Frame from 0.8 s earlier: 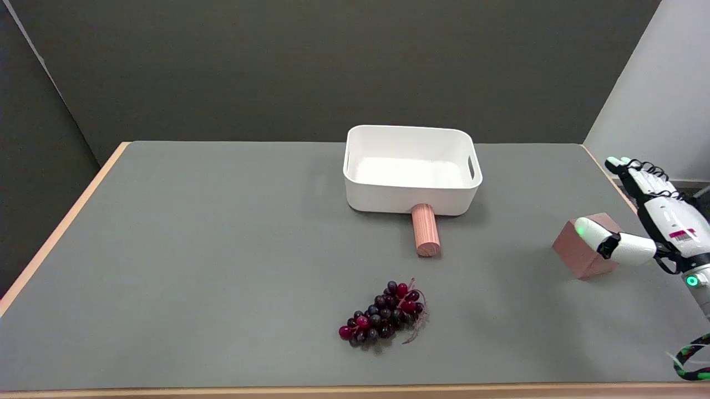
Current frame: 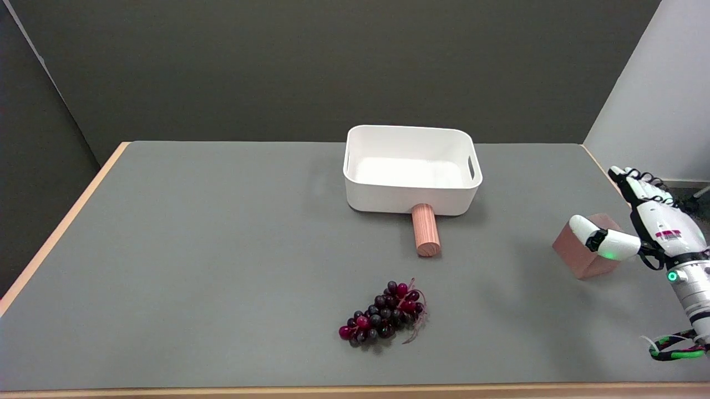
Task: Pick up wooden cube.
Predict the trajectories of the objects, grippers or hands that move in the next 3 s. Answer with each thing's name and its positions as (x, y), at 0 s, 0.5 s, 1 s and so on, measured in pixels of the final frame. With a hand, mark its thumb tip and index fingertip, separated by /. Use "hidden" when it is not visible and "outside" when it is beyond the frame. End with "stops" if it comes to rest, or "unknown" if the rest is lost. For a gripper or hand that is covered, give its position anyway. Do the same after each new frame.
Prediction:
wooden cube: (588, 245) (588, 245) (588, 245) (588, 245) (587, 245) (580, 240) (562, 209)
white robot hand: (574, 221)/(611, 171) (574, 224)/(615, 181) (574, 228)/(618, 191) (565, 231)/(610, 196) (556, 236)/(598, 202) (552, 241)/(586, 209) (531, 219)/(570, 177)

